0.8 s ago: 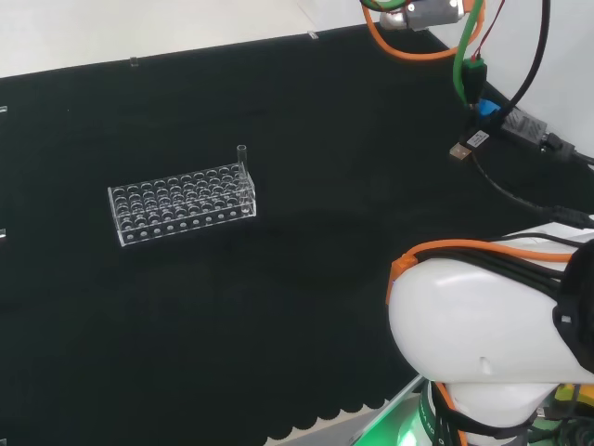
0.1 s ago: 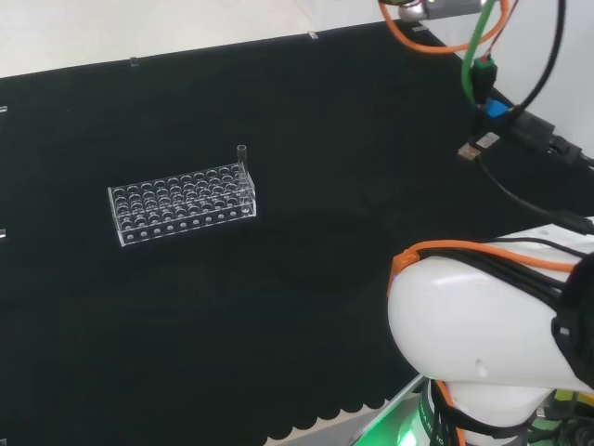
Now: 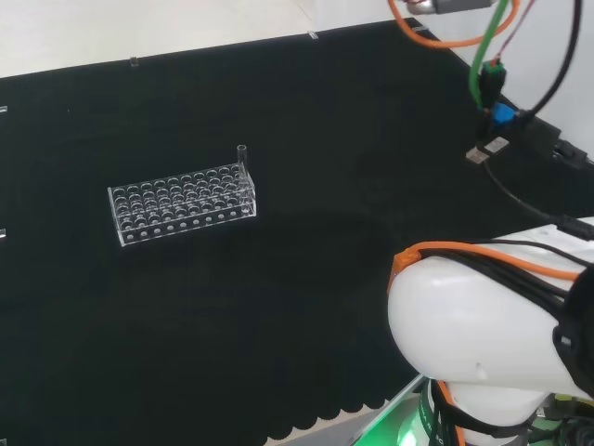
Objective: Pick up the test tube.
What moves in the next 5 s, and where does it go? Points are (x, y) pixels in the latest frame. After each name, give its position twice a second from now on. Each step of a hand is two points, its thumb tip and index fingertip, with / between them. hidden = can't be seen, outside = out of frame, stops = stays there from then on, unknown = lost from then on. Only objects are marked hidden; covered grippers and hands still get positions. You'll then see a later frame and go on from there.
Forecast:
robot hand: outside outside outside outside (298, 31)/(301, 0) (278, 57)/(279, 19) (261, 78)/(260, 43) (243, 105)/(240, 73) (233, 132)/(229, 101) (232, 148)/(228, 121) (238, 159)/(234, 135)

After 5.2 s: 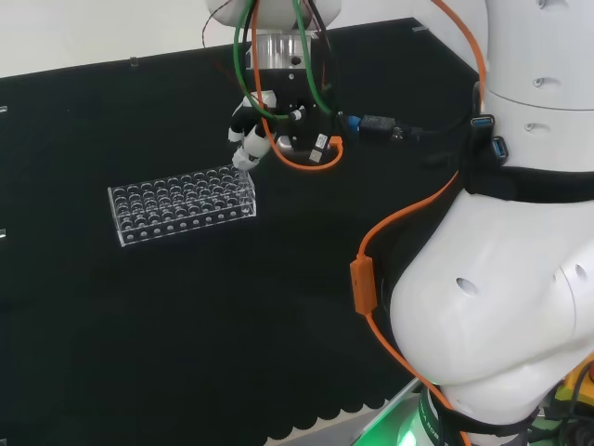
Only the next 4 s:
clear test tube: (244, 173) (244, 173) (244, 173) (243, 173) (242, 173) (242, 173) (242, 169) (241, 160) (241, 146)
robot hand: (240, 164)/(236, 140) (237, 172)/(232, 153) (237, 166)/(233, 151) (236, 163)/(234, 148) (235, 163)/(233, 150) (235, 162)/(233, 149) (236, 157)/(233, 143) (236, 146)/(232, 132) (236, 131)/(232, 117)

